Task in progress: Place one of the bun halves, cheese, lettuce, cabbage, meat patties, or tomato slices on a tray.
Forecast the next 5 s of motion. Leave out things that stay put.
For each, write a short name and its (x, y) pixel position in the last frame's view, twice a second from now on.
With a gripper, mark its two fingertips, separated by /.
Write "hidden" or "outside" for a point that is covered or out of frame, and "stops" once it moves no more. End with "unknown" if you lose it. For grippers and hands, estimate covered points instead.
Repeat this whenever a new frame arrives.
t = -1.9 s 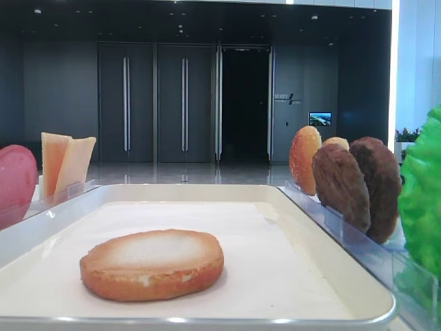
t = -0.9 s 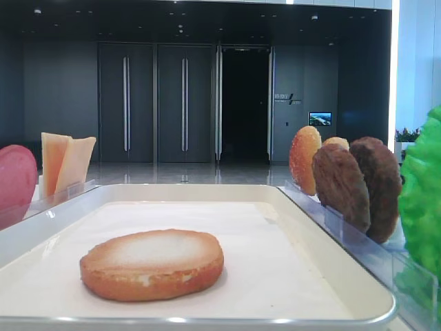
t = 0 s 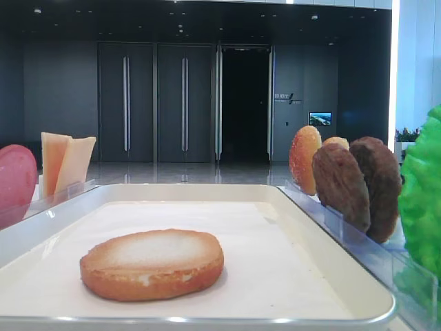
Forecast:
green lettuce leaf: (429, 199) (429, 199) (429, 199) (429, 199) (429, 199) (429, 199) (431, 193) (412, 115) (309, 68) (186, 26) (134, 48)
black robot gripper: outside outside outside outside (424, 108)/(440, 108) (436, 120)/(440, 123) outside (407, 3)/(415, 6) outside outside outside

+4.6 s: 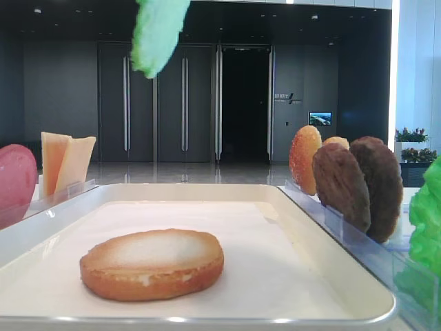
green lettuce leaf: (161, 17) (127, 56) (93, 94) (59, 132) (78, 161) (98, 187) (115, 203) (125, 215) (136, 228) (149, 241) (150, 246)
brown meat patty: (341, 188) (341, 188) (341, 188) (341, 188) (341, 188) (341, 188) (341, 188) (342, 188) (345, 188) (348, 188) (358, 188)
black robot gripper: outside outside outside (109, 68)/(114, 85) (127, 91)/(132, 109) (144, 114)/(150, 133) (158, 134)/(169, 153) (167, 151)/(181, 168) (176, 163)/(201, 185) (185, 174)/(226, 205) (202, 174)/(250, 206)

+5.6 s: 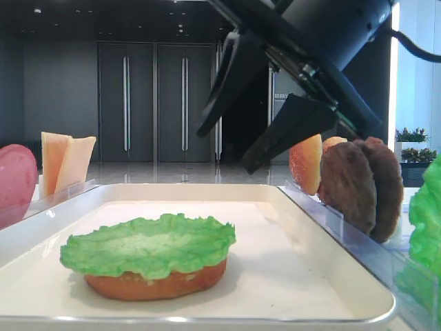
brown meat patty: (348, 188) (339, 191) stops
black robot gripper: (201, 133)/(248, 170) (249, 104)/(300, 131) (336, 86)/(390, 98) outside outside outside outside outside outside outside outside

